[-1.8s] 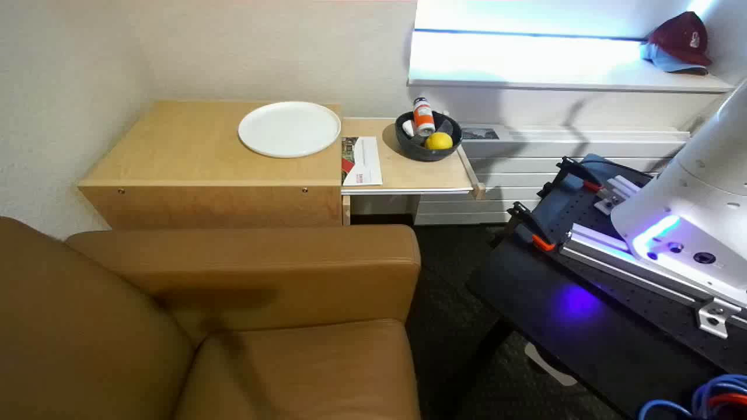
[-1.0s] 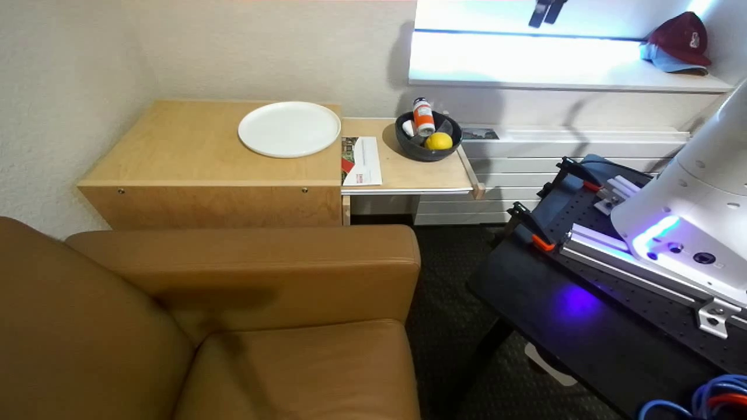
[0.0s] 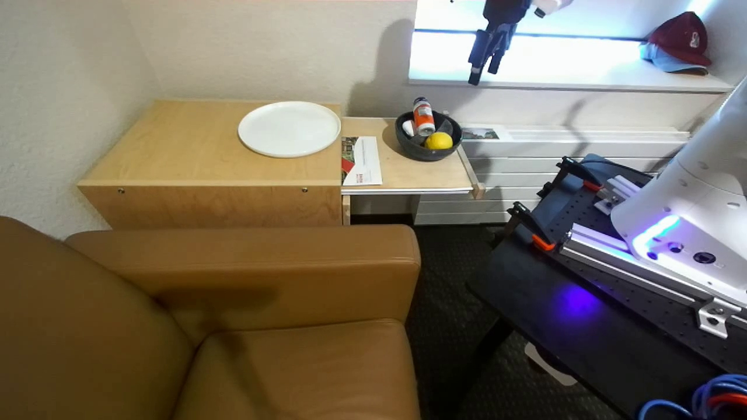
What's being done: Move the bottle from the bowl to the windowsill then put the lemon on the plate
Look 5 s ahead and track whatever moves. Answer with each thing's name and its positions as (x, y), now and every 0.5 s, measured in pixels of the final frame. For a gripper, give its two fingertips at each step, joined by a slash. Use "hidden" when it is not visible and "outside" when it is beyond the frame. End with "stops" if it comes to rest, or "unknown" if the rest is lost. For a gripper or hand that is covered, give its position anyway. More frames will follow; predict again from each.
white bottle with orange label: (424, 117) (424, 117) (424, 117) (424, 117) (424, 118) (425, 119) (424, 118) (424, 119) (423, 119) (434, 102) (495, 48)
gripper: (489, 73)/(473, 83) (475, 83)/(459, 98) (462, 82)/(439, 91) (453, 93)/(426, 97) (451, 109)/(423, 112) (440, 112)/(412, 113) (438, 112)/(411, 113) (436, 113)/(412, 114) (428, 116)/(413, 116) (436, 99)/(420, 99) (503, 48)/(487, 47)

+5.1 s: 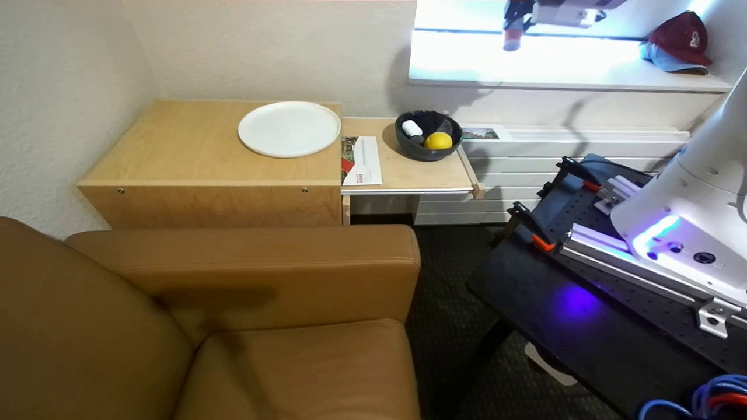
white bottle with orange label: (514, 33) (528, 15) (529, 7) hidden (528, 9) hidden hidden hidden hidden hidden hidden
gripper: (524, 27)/(507, 25) (540, 9)/(523, 3) outside outside (540, 3)/outside outside (555, 36)/(538, 33) (548, 38)/(533, 35) (544, 36)/(528, 33) (553, 36)/(538, 32) (568, 33)/(552, 30)

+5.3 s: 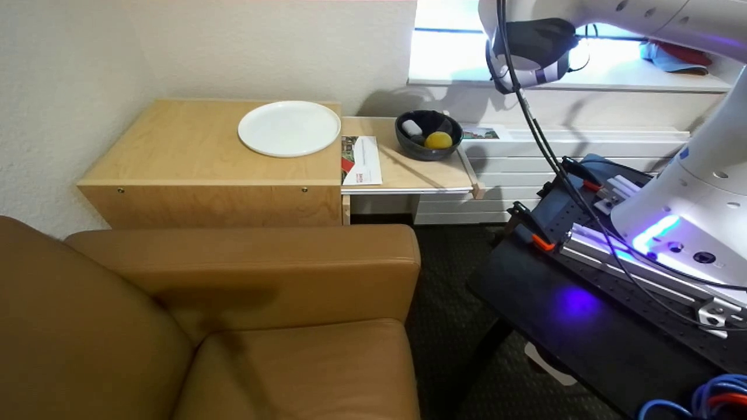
gripper: (566, 39)/(550, 35) (565, 41)/(549, 38) (560, 48)/(544, 46) (556, 50)/(540, 48) (566, 56)/(550, 54) (565, 50)/(549, 47) (562, 47)/(546, 44) (543, 57)/(528, 55) (571, 52)/(556, 49) (570, 54)/(554, 53) (545, 57)/(530, 58)

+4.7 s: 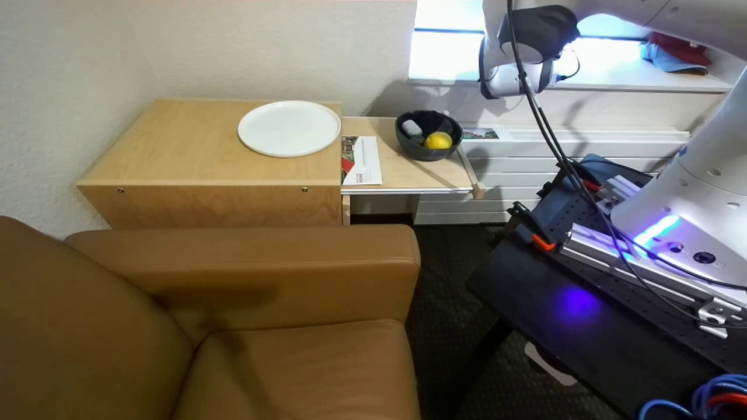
gripper: (548, 58)/(532, 59) (544, 57)/(528, 58) (534, 47)/(518, 48) (543, 57)/(527, 58) (546, 58)/(530, 59) (548, 59)/(532, 58) (560, 60)/(532, 59) (561, 67)/(540, 66) (566, 66)/(550, 64) (553, 59)/(539, 55) (557, 56)/(543, 52)

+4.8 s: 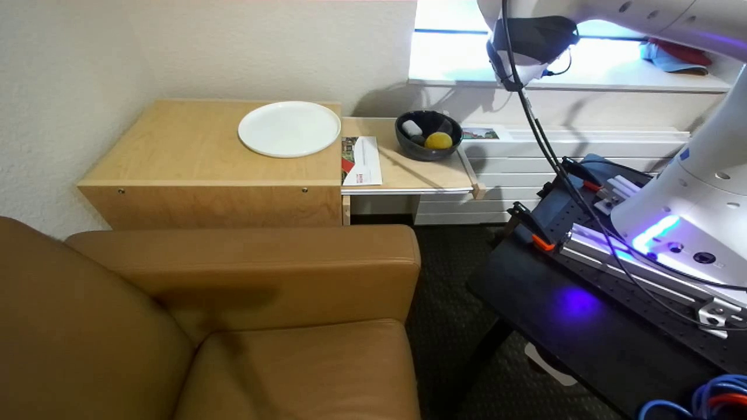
gripper: (554, 56)/(539, 52) (555, 59)/(541, 55) (550, 61)/(538, 55) (544, 62)/(533, 56) (545, 63)/(534, 58) (548, 64)/(529, 56) (541, 60)/(519, 55) (551, 55)/(525, 54) (573, 37)/(541, 42) (574, 29)/(543, 34) (585, 37)/(555, 45)

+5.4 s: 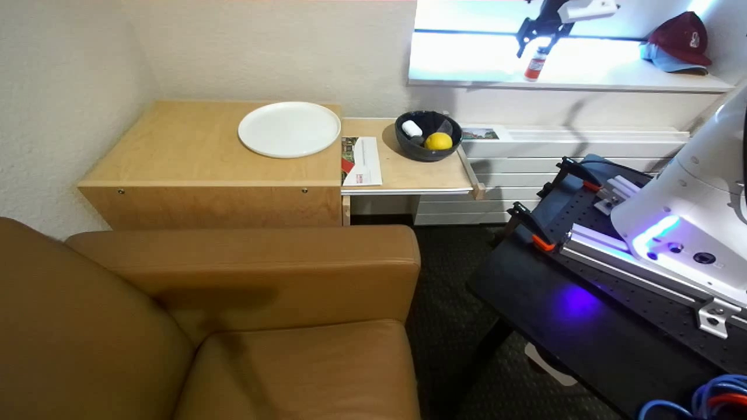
yellow lemon: (439, 142) (439, 142) (439, 142) (439, 142) (439, 142) (439, 142) (439, 142) (438, 142) (435, 140) (423, 115) (412, 87)
gripper: (545, 53)/(519, 57) (488, 75)/(470, 78) (483, 82)/(467, 85) (455, 121)/(447, 122) (451, 126)/(443, 127) (442, 129)/(430, 136) (443, 135)/(431, 142) (443, 137)/(433, 144) (441, 137)/(433, 143) (432, 112)/(424, 115) (402, 63)/(396, 64)

